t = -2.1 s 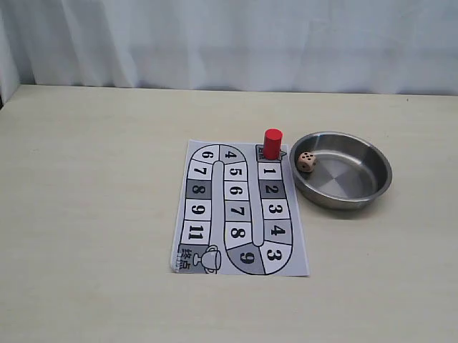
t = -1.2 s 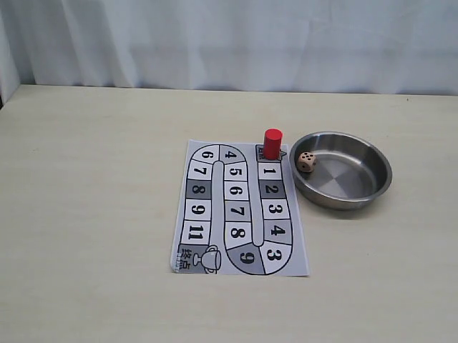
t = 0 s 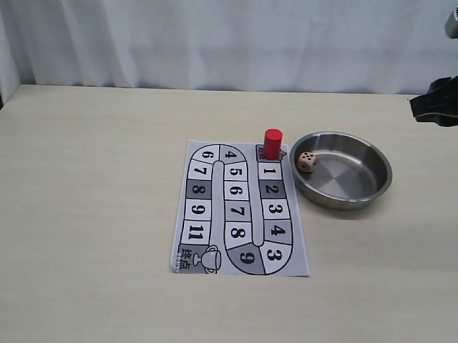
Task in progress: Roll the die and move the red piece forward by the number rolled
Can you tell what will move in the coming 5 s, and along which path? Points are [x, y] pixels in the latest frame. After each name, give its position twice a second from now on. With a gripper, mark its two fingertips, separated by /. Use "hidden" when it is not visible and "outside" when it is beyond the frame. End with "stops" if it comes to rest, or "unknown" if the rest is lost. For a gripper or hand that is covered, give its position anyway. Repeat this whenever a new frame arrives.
wooden die: [306, 162] [306, 162] [306, 162] [306, 162] [306, 162] hidden hidden [343, 180] [351, 215] [310, 220] [253, 259]
robot's right gripper: [416, 113]/[451, 106] [362, 124]/[387, 119] [323, 141]/[343, 131] [307, 159]/[326, 148] [300, 159]/[317, 148] [299, 167]/[316, 155] [301, 164]/[315, 157] [333, 179]/[351, 174] [348, 232]/[367, 227] [305, 198]/[322, 197] [274, 186]/[303, 189]

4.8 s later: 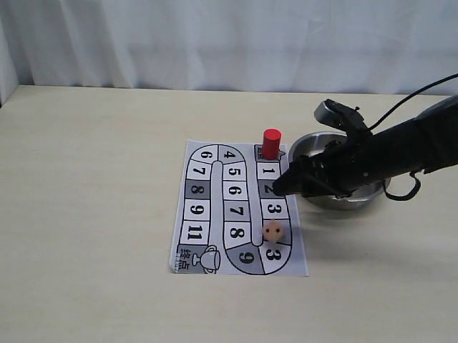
wooden die: [273, 232] [225, 299] [222, 302] stops
robot's right gripper: [276, 189]/[303, 192] [276, 180]/[305, 182] [280, 188]/[290, 187] [285, 215]/[287, 214] [283, 250]/[285, 248] [254, 287]/[255, 284] [256, 326]/[257, 323] [254, 339]/[256, 336] [254, 339]/[255, 336] [255, 324]/[256, 322] [245, 192]/[263, 181]

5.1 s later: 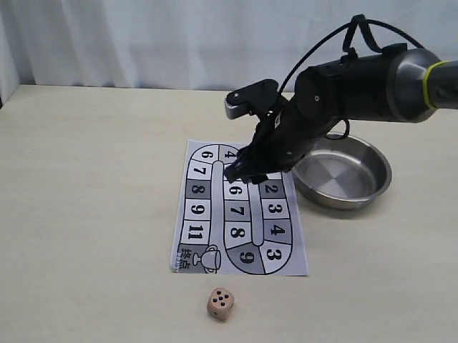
red cylindrical game piece: hidden [272, 144] [272, 144] [272, 144] [273, 144] [273, 146] [265, 151] [264, 161] [266, 161] [267, 160] [272, 175]
robot's right gripper: [242, 178]/[269, 164] [259, 125]/[291, 117] [253, 129]/[282, 120] [260, 133]/[288, 125] [262, 138]/[284, 133] [264, 140]/[283, 136] [248, 144]/[266, 138] [251, 157]/[269, 151] [252, 156]/[270, 150] [254, 158]/[273, 152] [257, 169]/[275, 162]

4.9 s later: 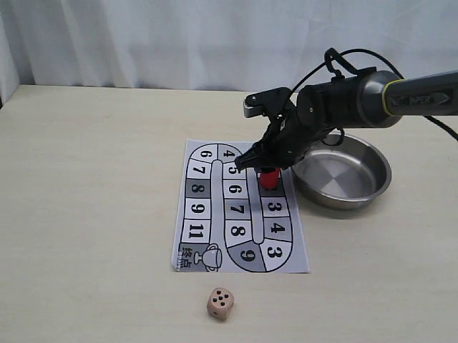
red cylindrical game piece: [270, 174] [281, 178] [276, 186] [272, 196] [274, 202] [283, 210] [283, 214] hidden hidden [274, 239] [275, 238]
robot's right gripper: [256, 169]/[275, 163] [263, 159]/[283, 153] [261, 182]/[281, 174] [256, 195]/[275, 186] [258, 191]/[278, 183] [268, 205]/[289, 197] [269, 204]/[289, 195] [240, 213]/[260, 201] [258, 236]/[278, 224] [250, 223]/[283, 205] [315, 187]/[322, 186]

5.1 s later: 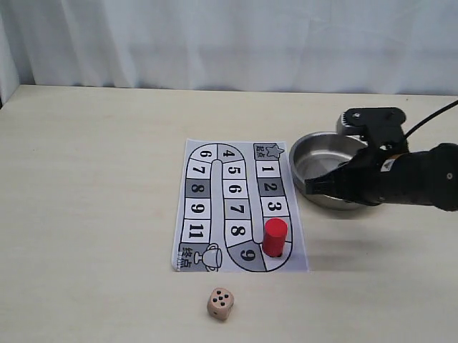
robot's right gripper: [332, 182]/[337, 182] [398, 155]/[402, 155] [398, 149]/[402, 149] [402, 174]/[405, 175] [423, 152]/[426, 152] outside outside stops

